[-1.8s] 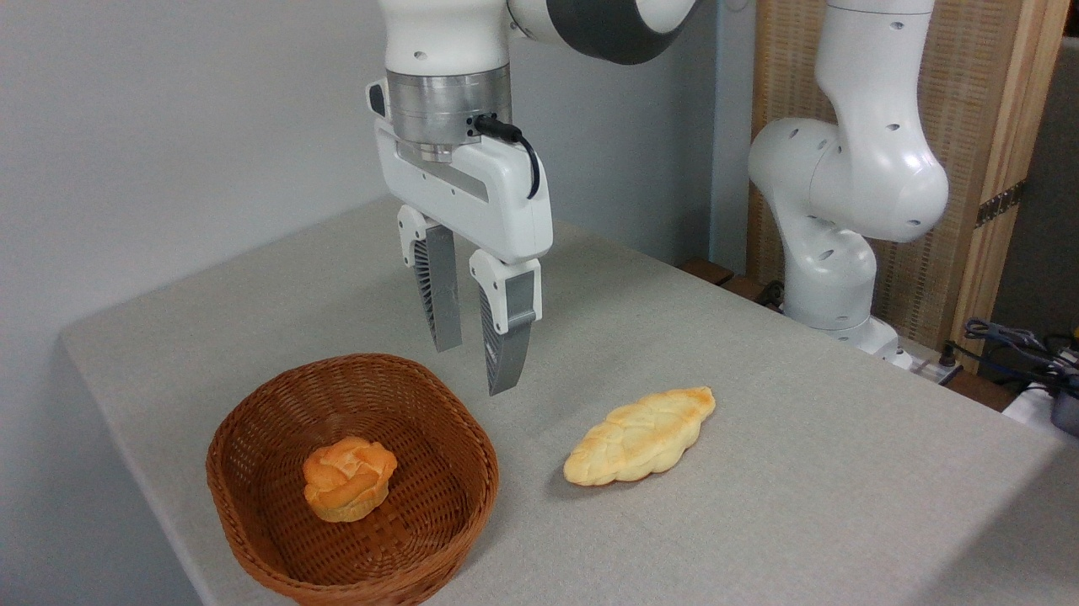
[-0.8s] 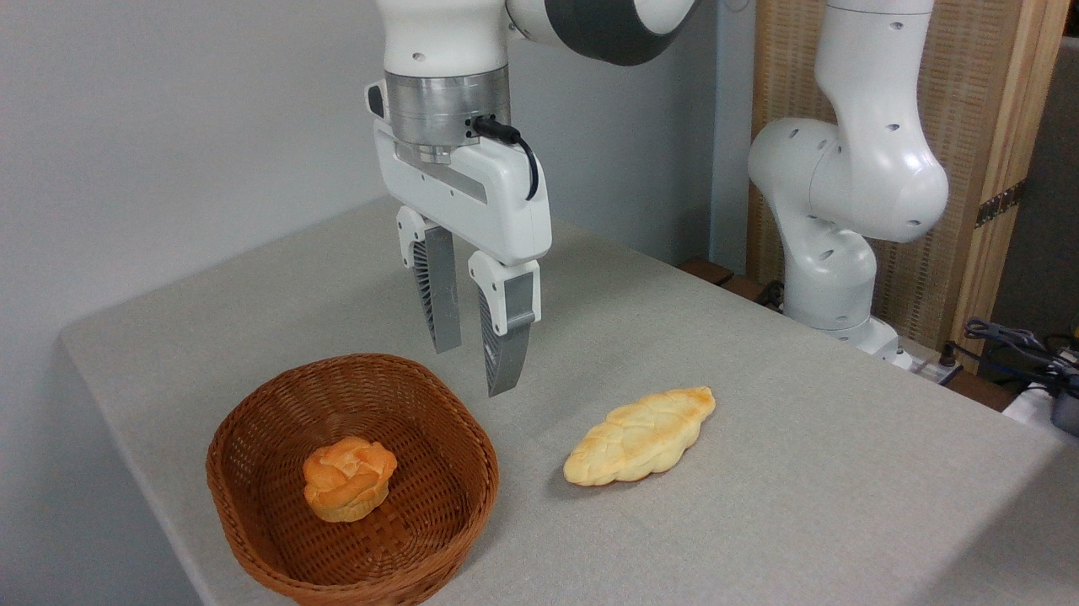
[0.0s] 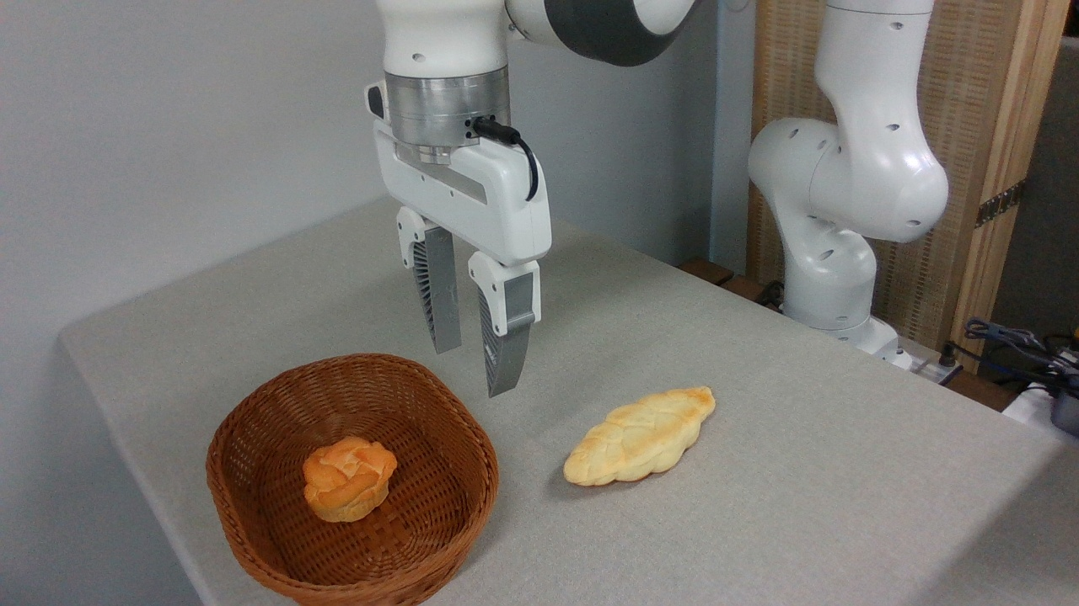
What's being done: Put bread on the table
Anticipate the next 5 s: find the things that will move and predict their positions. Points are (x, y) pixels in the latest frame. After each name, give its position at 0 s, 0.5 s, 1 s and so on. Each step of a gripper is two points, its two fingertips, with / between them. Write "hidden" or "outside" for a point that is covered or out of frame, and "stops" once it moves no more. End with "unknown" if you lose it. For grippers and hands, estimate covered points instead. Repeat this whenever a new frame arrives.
robot gripper: (448, 348)/(501, 391) (448, 348)/(501, 391) (447, 348)/(501, 392) (447, 348)/(501, 392) (447, 348)/(501, 392) (447, 349)/(501, 392) (447, 350)/(501, 392) (447, 350)/(501, 392) (447, 350)/(501, 392) (444, 350)/(497, 393) (422, 363)/(468, 408)

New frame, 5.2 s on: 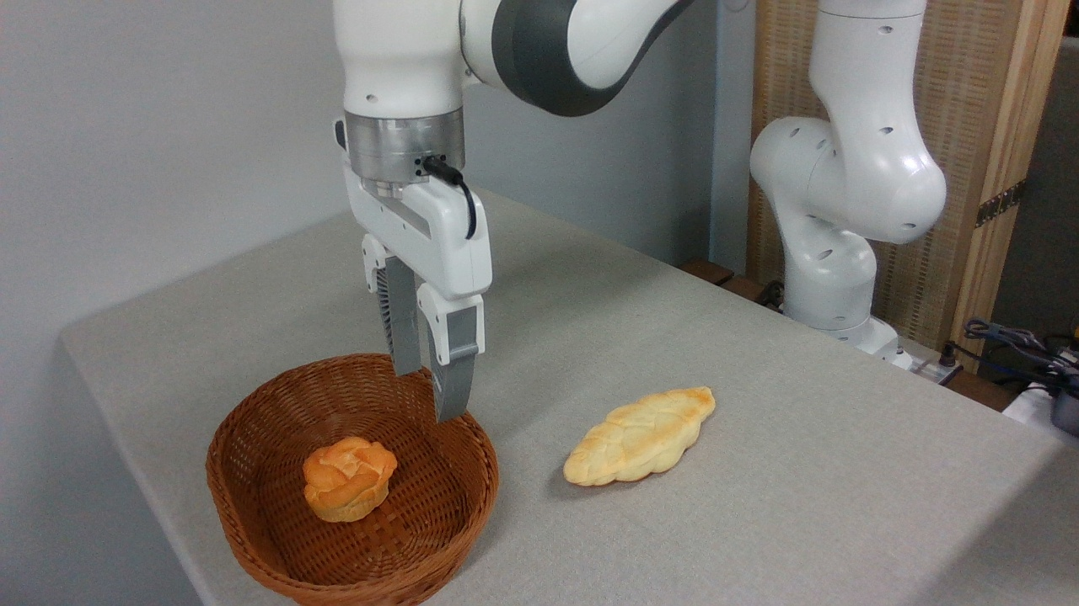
round orange bread bun: (349, 478) (349, 478) (349, 478) (347, 476) (344, 474) (341, 471) (340, 470) (342, 452) (385, 421) (463, 387) (525, 373)
robot gripper: (408, 372)/(450, 417) (378, 397)/(410, 444) (355, 418)/(384, 467) (346, 429)/(372, 478) (340, 437)/(363, 485) (334, 444)/(354, 493) (336, 448)/(350, 478) (336, 429)/(353, 459) (374, 400)/(399, 428) (449, 369)/(478, 395) (510, 358)/(541, 385)

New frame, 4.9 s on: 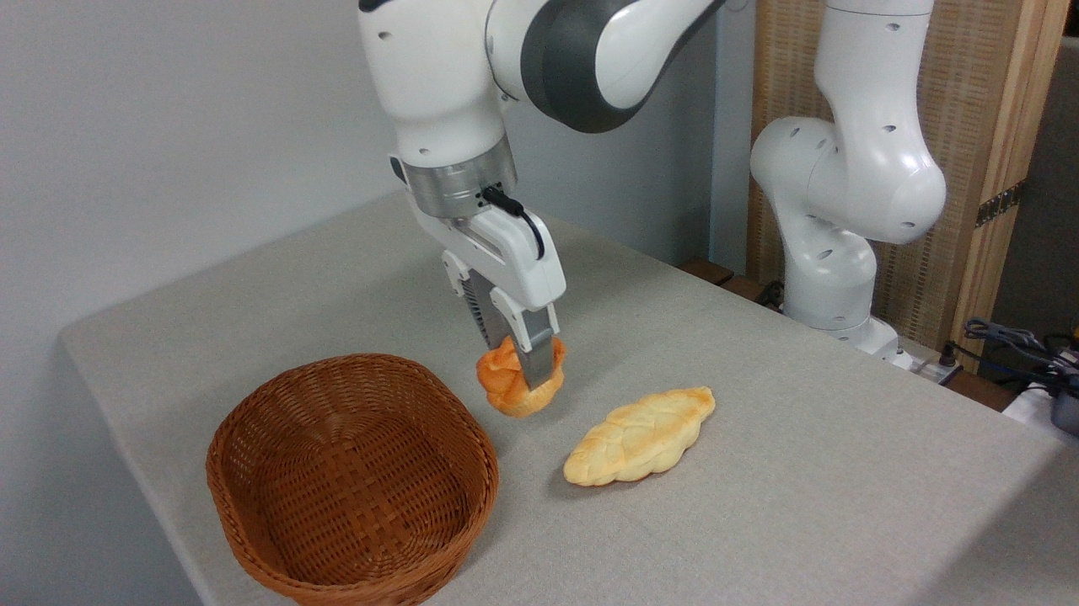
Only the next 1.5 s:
round orange bread bun: (521, 374) (541, 372) stops
robot gripper: (506, 359)/(538, 385) (528, 357)/(556, 384) (512, 356)/(545, 392) (454, 345)/(492, 391)

